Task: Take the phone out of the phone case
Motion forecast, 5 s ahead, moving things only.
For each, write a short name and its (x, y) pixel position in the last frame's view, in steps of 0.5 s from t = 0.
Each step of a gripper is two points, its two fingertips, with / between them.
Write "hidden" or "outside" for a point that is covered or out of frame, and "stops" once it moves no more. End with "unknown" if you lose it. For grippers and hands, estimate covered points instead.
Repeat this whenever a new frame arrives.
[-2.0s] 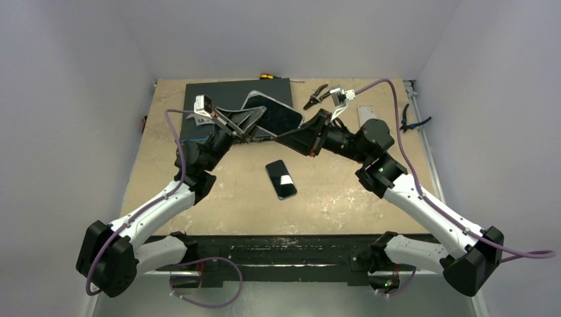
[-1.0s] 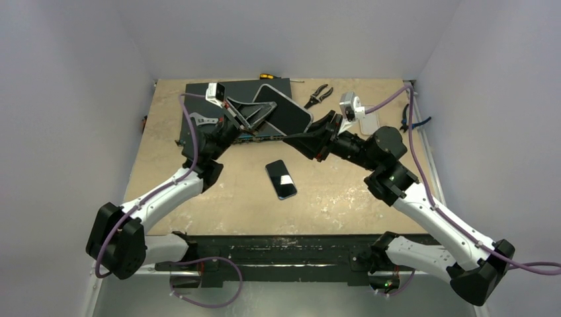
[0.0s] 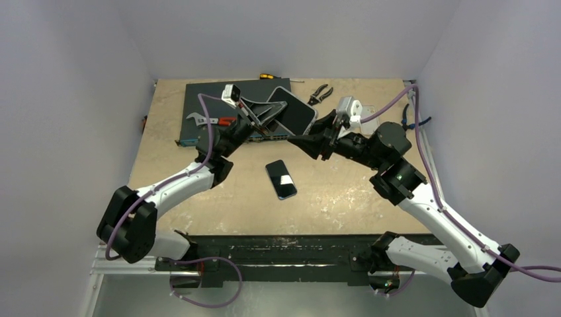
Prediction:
large black-screen phone: (290, 111) (296, 115) (298, 121) (284, 126) (271, 122) (269, 128) (262, 119) (255, 111) (253, 109) stops
clear phone case with white ring: (290, 111) (296, 115) (298, 121) (284, 126) (271, 122) (269, 128) (262, 119) (255, 111) (253, 109) stops
robot's left gripper: (294, 112)/(292, 110) (298, 116)/(296, 113) (298, 121)/(296, 117) (282, 119)/(280, 117) (270, 111)/(270, 110) (270, 114)/(269, 114) (253, 98)/(253, 98) (249, 97)/(248, 96) stops
robot's right gripper: (288, 137)/(292, 128) (288, 137)/(292, 128) (290, 134)/(290, 134) (304, 148)/(307, 140) (314, 153)/(325, 137) (296, 145)/(305, 134) (287, 150)/(296, 142) (281, 138)/(290, 134) (276, 132)/(285, 130) (274, 132)/(282, 131) (273, 133)/(280, 132)

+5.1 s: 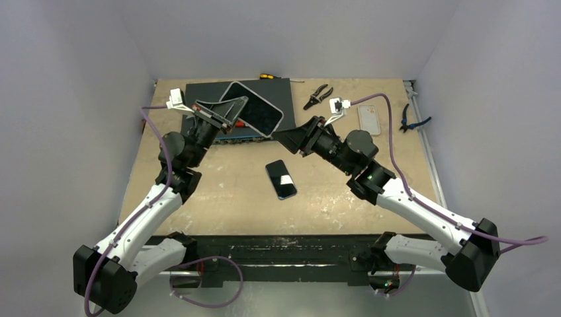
large black-screen phone: (251, 109) (249, 108) (246, 107) (243, 106) (241, 104) (240, 105) (241, 106) (240, 108) (242, 110) (244, 111) (247, 112)
clear phone case with white ring: (251, 109) (249, 108) (246, 107) (243, 106) (241, 104) (240, 105) (241, 106) (240, 108) (242, 110) (244, 111) (247, 112)
robot's right gripper: (273, 133)/(279, 132) (272, 131)/(277, 131) (269, 129)/(274, 129) (267, 128)/(272, 129) (265, 126)/(269, 128) (262, 128)/(266, 130) (262, 129)/(269, 133) (263, 131)/(270, 135) (266, 131)/(272, 135) (273, 127)/(279, 131) (276, 127)/(282, 131)

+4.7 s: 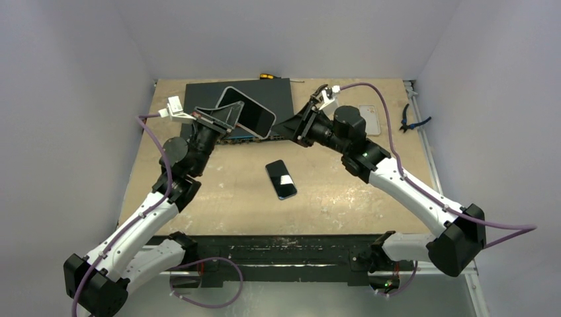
large black-screen phone: (245, 112) (249, 111) (265, 119) (279, 127) (280, 148) (285, 146) (285, 148) (288, 150) (291, 153) (296, 157) (297, 152)
clear phone case with white ring: (245, 112) (249, 111) (265, 119) (279, 127) (280, 148) (285, 146) (285, 148) (288, 150) (291, 153) (296, 157) (297, 152)
robot's left gripper: (241, 102)/(241, 102) (245, 101)/(245, 101) (258, 106)/(259, 106) (286, 117)/(286, 119) (287, 140)/(286, 141) (293, 136)/(292, 137) (294, 137)/(293, 138) (298, 140)/(297, 141) (303, 140)/(302, 141) (311, 144)/(310, 144) (314, 142)/(312, 141)
robot's right gripper: (274, 126)/(280, 130) (291, 127)/(297, 131) (313, 122)/(318, 119) (328, 159)/(335, 144) (296, 178)/(298, 165) (292, 179)/(292, 172) (291, 183)/(290, 177) (292, 188)/(291, 182) (293, 190)/(293, 183) (294, 193)/(293, 187) (299, 197)/(297, 186)

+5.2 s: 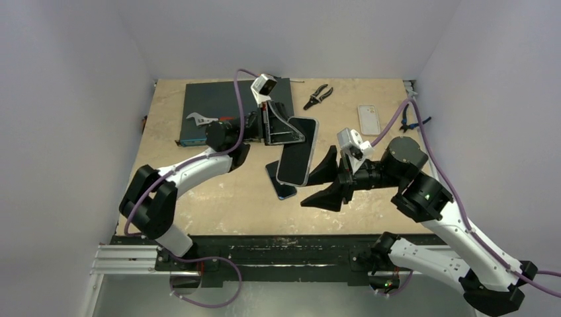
large black-screen phone: (297, 151) (293, 148) (294, 146) (300, 145) (304, 146) (303, 144) (302, 144) (300, 147) (304, 164) (291, 144) (272, 128)
clear phone case with white ring: (297, 151) (293, 148) (294, 146) (300, 145) (304, 146) (303, 144) (302, 144) (300, 147) (304, 164) (291, 144) (272, 128)
robot's left gripper: (310, 137)/(309, 137) (306, 132)/(305, 134) (307, 132)/(306, 134) (316, 134)/(315, 135) (320, 135)/(319, 136) (316, 132)/(315, 133) (314, 133)/(313, 133) (315, 139)/(313, 137) (315, 164)/(315, 164) (298, 127)/(298, 127) (272, 112)/(272, 112)
robot's right gripper: (300, 203)/(297, 185) (287, 191)/(286, 184) (286, 189)/(285, 183) (289, 185)/(289, 179) (294, 182)/(296, 176) (298, 179)/(299, 173) (297, 178)/(299, 171) (297, 178)/(299, 172) (349, 163)/(349, 162) (317, 144)/(324, 133) (305, 140)/(317, 131)

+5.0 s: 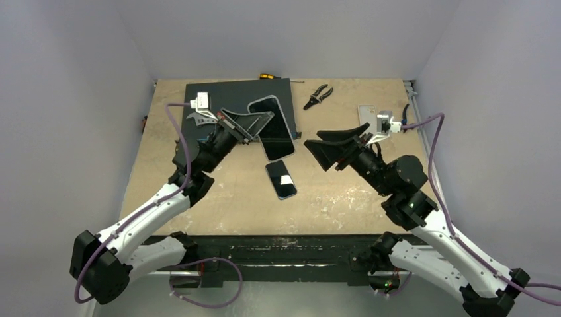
large black-screen phone: (272, 128) (253, 116) (252, 115) (252, 116) (249, 115) stops
clear phone case with white ring: (272, 128) (253, 116) (252, 115) (252, 116) (249, 115) stops
robot's left gripper: (271, 112)/(272, 111) (248, 101)/(249, 101) (246, 100)/(246, 100) stops
robot's right gripper: (305, 140)/(317, 131) (287, 142)/(296, 138) (275, 141)/(283, 138) (268, 143)/(274, 142) (269, 142)/(273, 141) (268, 142)/(273, 142) (267, 141)/(272, 142) (266, 139)/(269, 142) stops

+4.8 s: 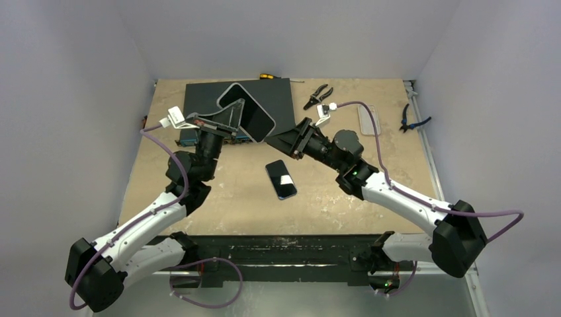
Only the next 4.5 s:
large black-screen phone: (246, 112) (247, 112) (248, 109) (249, 106) (250, 103) (268, 114) (275, 125) (277, 131) (276, 138) (293, 160)
clear phone case with white ring: (246, 112) (247, 112) (248, 109) (249, 106) (250, 103) (268, 114) (275, 125) (277, 131) (275, 139) (280, 134)
robot's left gripper: (243, 100)/(243, 100) (244, 100)/(245, 100) (248, 99)/(248, 99) (250, 97)/(251, 97) (250, 94)/(250, 93) (274, 107)/(274, 107) (261, 111)/(261, 111) (275, 117)/(275, 117) (267, 131)/(273, 128) (239, 113)/(263, 112)
robot's right gripper: (267, 136)/(270, 139) (271, 132)/(273, 136) (272, 130)/(275, 134) (272, 125)/(275, 129) (274, 119)/(276, 123) (273, 116)/(276, 120) (278, 124)/(275, 124) (275, 134)/(274, 133) (273, 143)/(272, 143) (278, 138)/(278, 139)

